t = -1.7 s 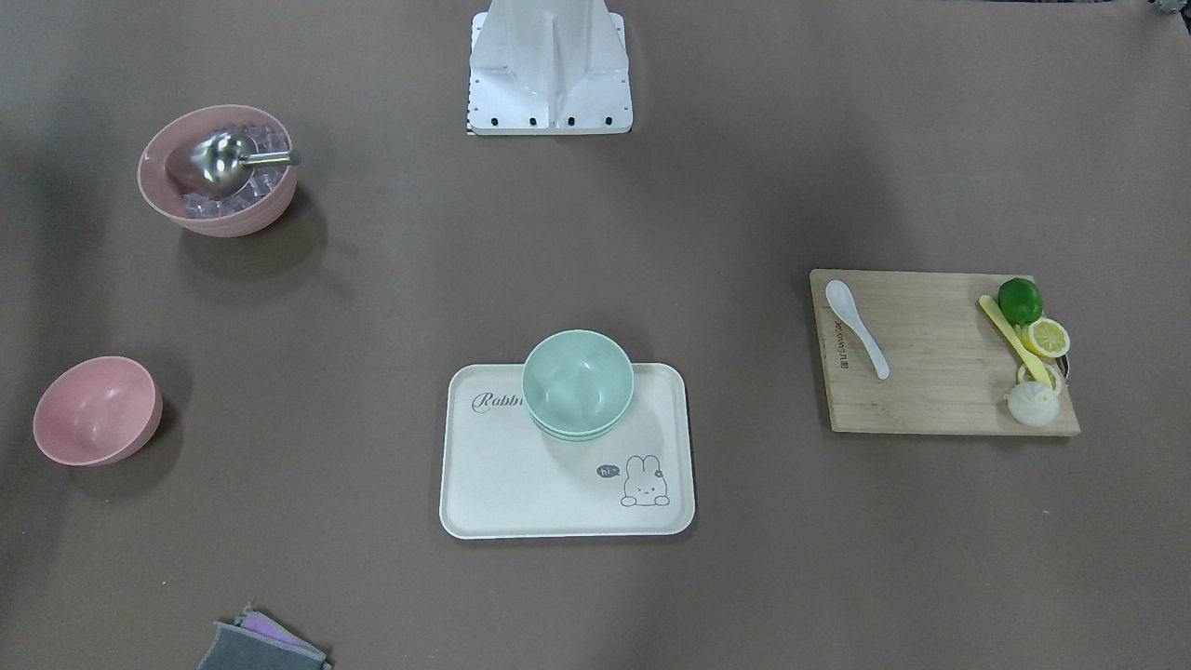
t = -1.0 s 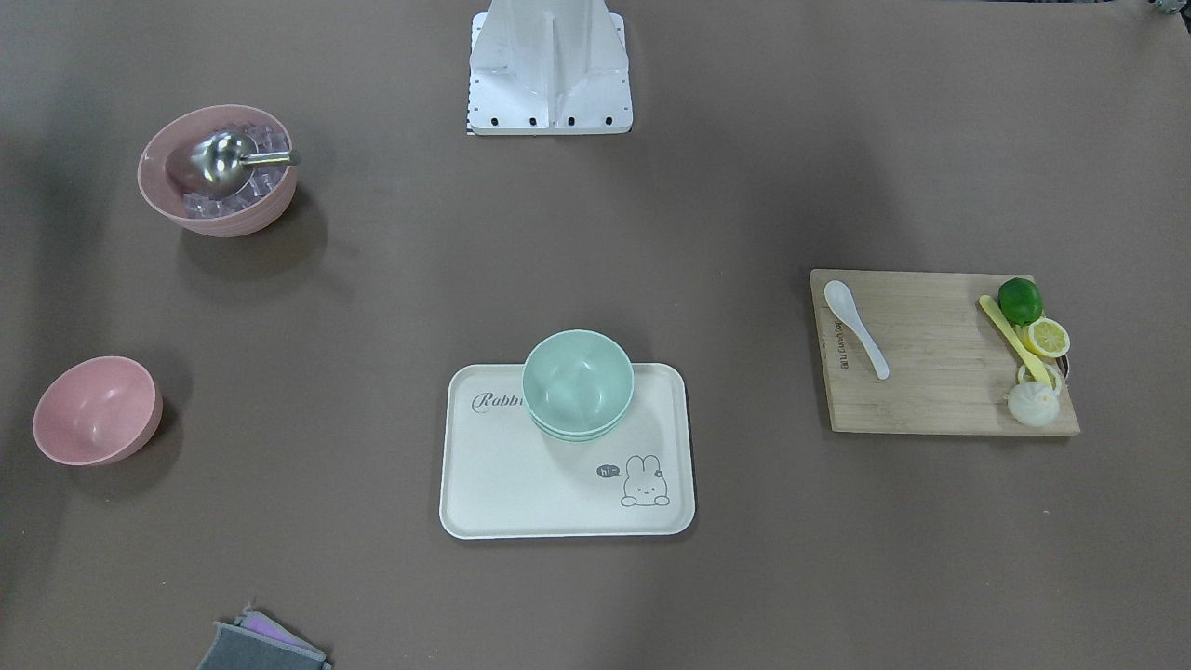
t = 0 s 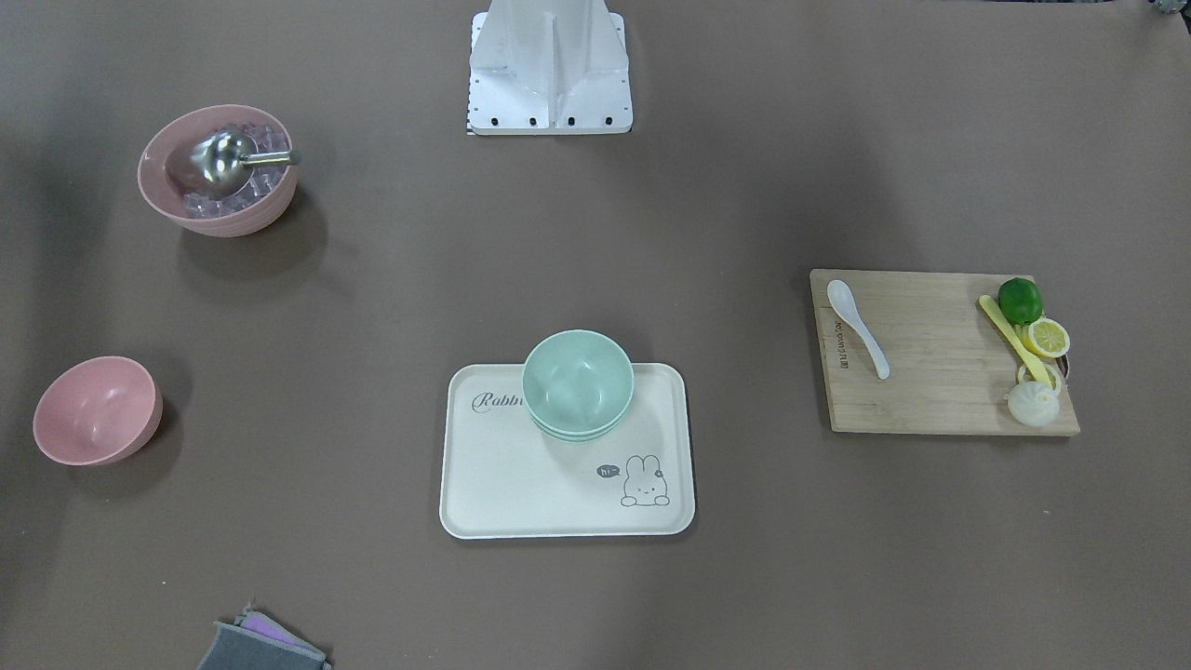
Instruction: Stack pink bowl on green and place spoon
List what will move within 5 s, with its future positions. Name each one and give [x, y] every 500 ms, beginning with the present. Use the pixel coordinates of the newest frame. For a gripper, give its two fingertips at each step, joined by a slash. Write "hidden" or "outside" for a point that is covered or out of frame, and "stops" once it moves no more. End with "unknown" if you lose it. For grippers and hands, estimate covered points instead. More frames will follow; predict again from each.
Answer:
empty pink bowl: [97, 411] [97, 411] [97, 411] [116, 412] [154, 415] [193, 417] [340, 385] [489, 352] [568, 343] [572, 359] [577, 376]
white spoon: [856, 326] [856, 326] [856, 326] [856, 326] [856, 326] [856, 326] [856, 326] [856, 326] [833, 324] [786, 319] [738, 315]
robot's left gripper: outside outside outside outside outside [1128, 227]/[1070, 232] [980, 301]/[931, 313] [905, 343]/[868, 353] [886, 344]/[859, 352] [864, 344]/[853, 346] [769, 341]/[758, 345]
robot's right gripper: outside outside [59, 388]/outside [99, 410]/[43, 417] [81, 414]/[74, 415] [156, 419]/[153, 419] [371, 365]/[368, 365] [500, 335]/[497, 335] [527, 336]/[524, 336] [534, 353]/[530, 353] [540, 359]/[512, 355]

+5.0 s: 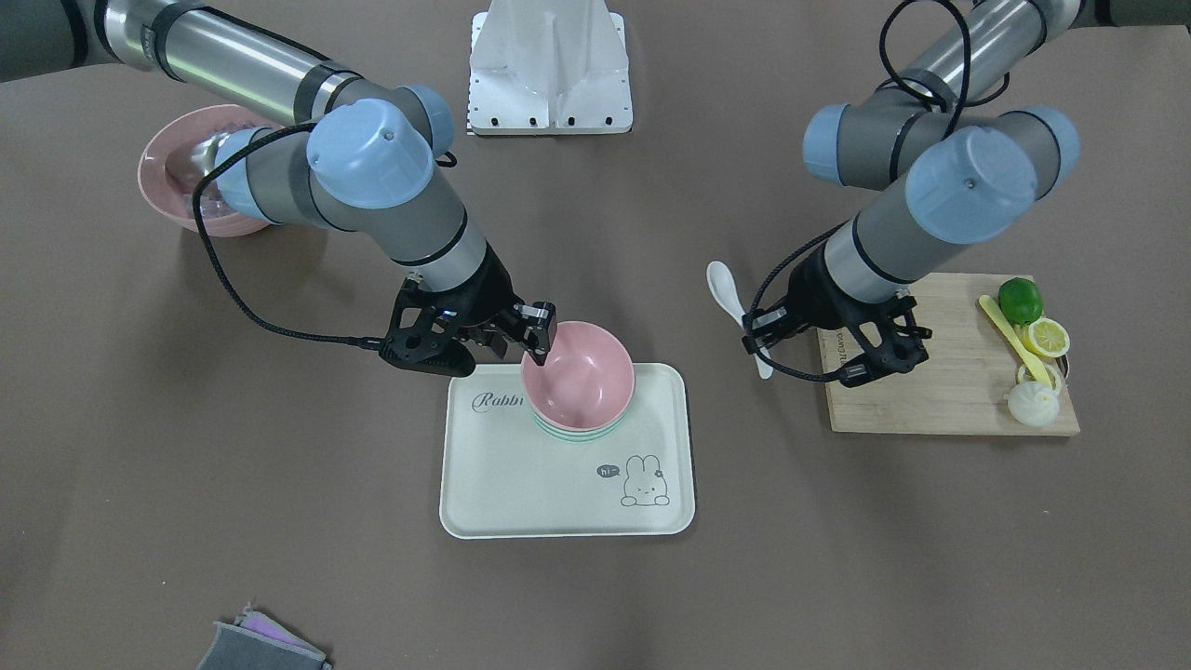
white spoon: [737, 314] [613, 361] [573, 387] [588, 400] stops
robot's left gripper: [766, 342]/[755, 345] [625, 391]/[613, 396] [647, 399]/[605, 409] [857, 359]/[798, 366] [1131, 301]/[1054, 299] outside outside outside outside outside outside
robot's right gripper: [538, 359]/[509, 355] [401, 346]/[337, 341] [328, 350]/[264, 344] [227, 370]/[161, 367] outside outside outside outside outside outside outside

